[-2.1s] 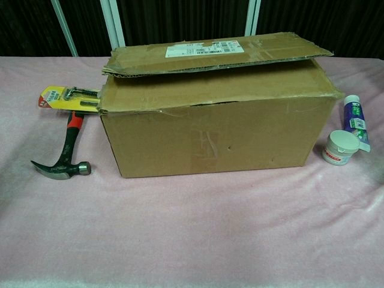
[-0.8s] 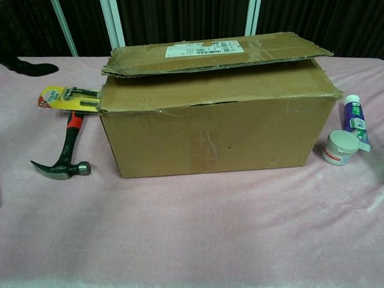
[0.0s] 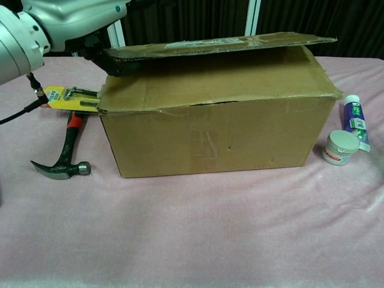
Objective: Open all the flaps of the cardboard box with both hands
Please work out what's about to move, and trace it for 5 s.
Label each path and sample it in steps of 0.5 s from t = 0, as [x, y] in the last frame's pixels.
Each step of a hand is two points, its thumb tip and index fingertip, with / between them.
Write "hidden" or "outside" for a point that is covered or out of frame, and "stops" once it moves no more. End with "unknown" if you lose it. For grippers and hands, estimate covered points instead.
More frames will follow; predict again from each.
brown cardboard box: [216, 105] [214, 98] [214, 98] [215, 104] [215, 106] [215, 106] [215, 106] [215, 106] [216, 106] [216, 104] [214, 97]
right robot hand: outside outside outside outside outside outside outside [235, 25]/[219, 25] [238, 40]/[224, 40] [235, 36]/[225, 34] [231, 22]/[226, 20]

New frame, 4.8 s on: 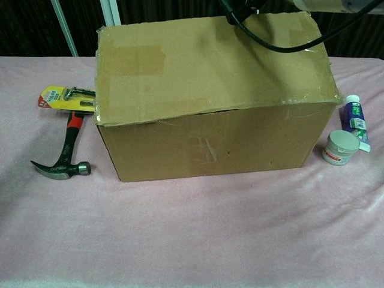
brown cardboard box: [215, 99] [214, 93] [213, 89] [213, 89] [213, 89] [218, 125] [217, 124] [217, 124] [217, 124] [216, 124] [210, 120]
left robot hand: outside outside outside outside outside outside outside [142, 50]/[148, 46] [186, 70]/[191, 65] [199, 72]/[206, 70] [171, 30]/[179, 26]

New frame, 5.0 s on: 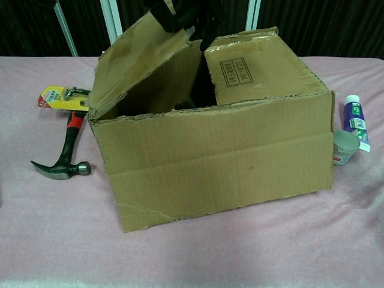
right robot hand: outside outside outside outside [304, 14]/[281, 7] [238, 46]/[221, 39] [194, 88]/[187, 85] [217, 85]/[210, 82] [241, 67]/[233, 67] [268, 28]/[259, 31] outside

